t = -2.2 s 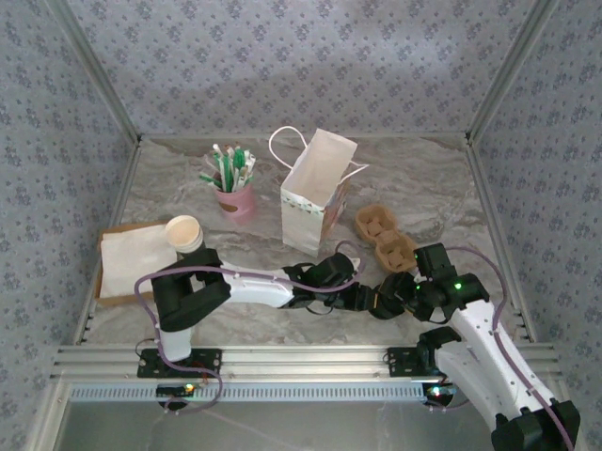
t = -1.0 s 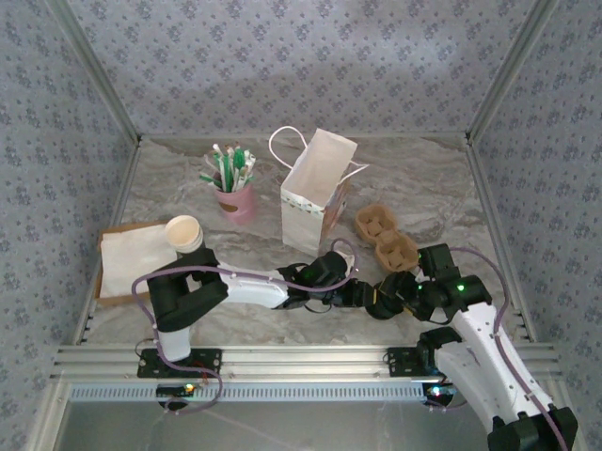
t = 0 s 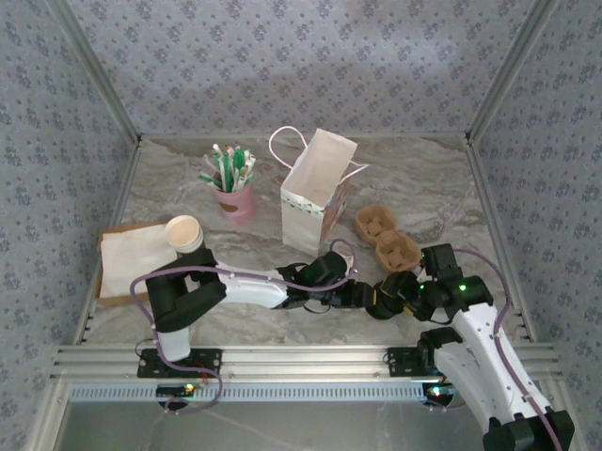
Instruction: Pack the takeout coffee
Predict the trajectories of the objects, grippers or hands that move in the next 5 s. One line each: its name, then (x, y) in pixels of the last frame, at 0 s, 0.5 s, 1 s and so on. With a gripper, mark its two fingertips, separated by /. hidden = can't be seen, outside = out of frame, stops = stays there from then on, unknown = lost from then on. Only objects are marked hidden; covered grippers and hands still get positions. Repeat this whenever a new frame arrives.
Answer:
black plastic lid: (386, 296) (386, 295) (386, 295) (386, 295) (386, 295) (384, 289) (382, 282) (364, 278) (323, 276) (301, 282) (296, 284)
robot's left gripper: (364, 300)/(375, 299) (368, 298)/(378, 297) (368, 297)/(378, 296) (369, 297)/(377, 296) (365, 301)/(374, 300) (367, 292)/(380, 291) (334, 259)/(362, 265) (268, 244)/(297, 244) (236, 261)/(262, 252) (233, 268)/(256, 257) (233, 268)/(256, 257)
robot's right gripper: (385, 290)/(403, 305) (386, 288)/(402, 304) (387, 288)/(402, 304) (387, 288)/(402, 304) (387, 290)/(402, 306) (392, 285)/(407, 301) (390, 278)/(407, 291) (363, 279)/(384, 283) (316, 278)/(339, 273) (290, 286)/(313, 277) (289, 288)/(311, 278)

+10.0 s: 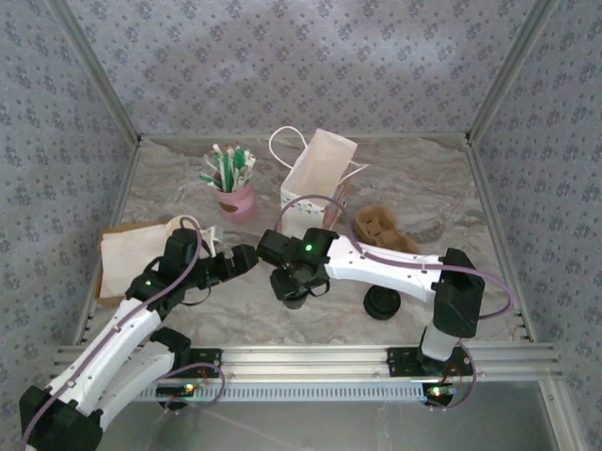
robot's left gripper: (235, 267)/(258, 256) (236, 269)/(258, 258) (243, 270)/(258, 262) (259, 283)/(270, 279) (266, 288)/(274, 284) stops
robot's right gripper: (285, 289)/(306, 281) (284, 289)/(307, 280) (280, 286)/(310, 274) (313, 278)/(326, 277) (318, 277)/(319, 277) (311, 278)/(312, 278) (310, 277)/(311, 277) (315, 280)/(316, 280) (311, 289)/(312, 289) stops

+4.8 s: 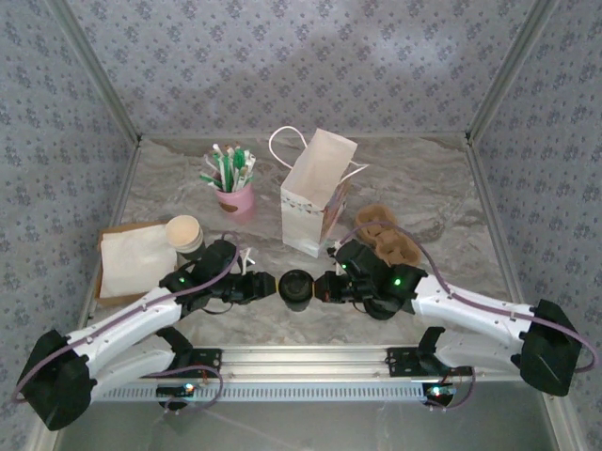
black plastic lid: (296, 286) (294, 285) (295, 285) (295, 285) (282, 280) (266, 275) (253, 270) (246, 268) stops
paper coffee cup: (296, 291) (294, 290) (295, 290) (295, 290) (282, 286) (267, 280) (253, 276) (247, 274) stops
robot's left gripper: (268, 292)/(278, 289) (266, 292)/(275, 288) (257, 282)/(277, 277) (258, 282)/(285, 280) (253, 280)/(280, 279) (233, 273)/(260, 268) (222, 274)/(249, 267) (219, 276)/(246, 268) (217, 266)/(245, 258) (226, 237)/(259, 235) (258, 157)/(282, 161)
robot's right gripper: (314, 291)/(315, 292) (313, 289)/(314, 290) (321, 297)/(331, 298) (316, 305)/(325, 306) (300, 302)/(308, 302) (285, 296)/(293, 296) (270, 292)/(278, 292) (265, 291)/(273, 291) (268, 295)/(281, 294) (305, 289)/(331, 285) (344, 285)/(376, 286)

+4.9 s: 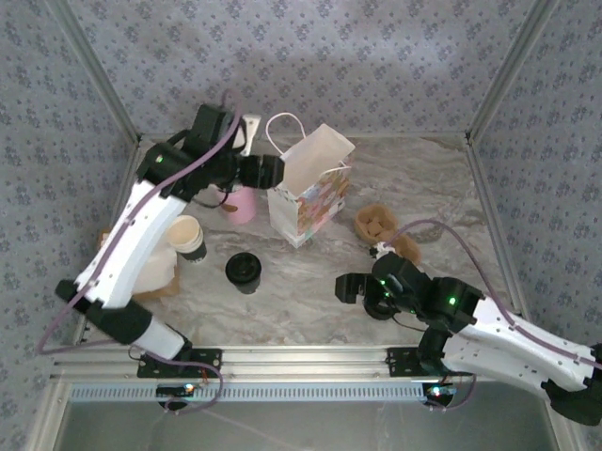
white paper gift bag: (309, 185) (309, 185) (309, 185) (309, 185) (297, 187) (280, 198) stops
robot's left gripper: (249, 166)/(278, 170) (275, 144)/(293, 150) (284, 151)/(300, 156) (287, 153)/(292, 155) (274, 162)/(277, 162) (256, 184)/(264, 183) (241, 180)/(273, 174) (219, 196)/(255, 191) (220, 235)/(252, 235) (265, 274)/(292, 290) (284, 275)/(313, 294)
robot's right gripper: (339, 284)/(370, 285) (354, 283)/(387, 290) (359, 277)/(391, 289) (363, 276)/(393, 289) (365, 277)/(395, 291) (365, 264)/(398, 277) (372, 245)/(404, 256) (382, 234)/(412, 244) (380, 233)/(408, 232) (383, 240)/(406, 235) (381, 238)/(398, 234)

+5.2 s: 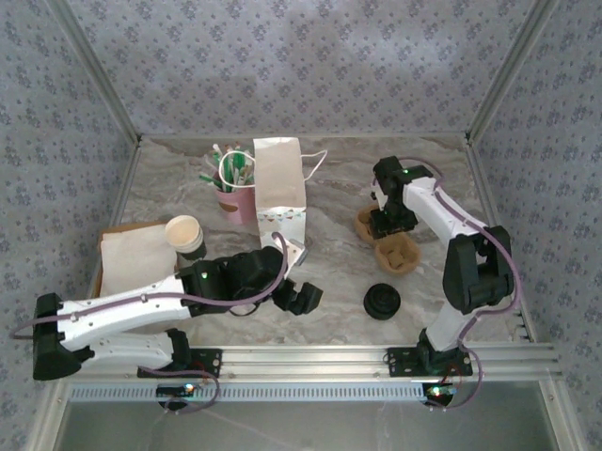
robot's left gripper: (288, 272)/(318, 291) (291, 271)/(321, 290) (292, 270)/(322, 289) (292, 270)/(322, 289) (292, 270)/(322, 289) (292, 270)/(322, 289) (293, 269)/(323, 288) (297, 268)/(328, 286) (342, 273)/(360, 277) (367, 247)/(374, 247) (362, 232)/(367, 231)

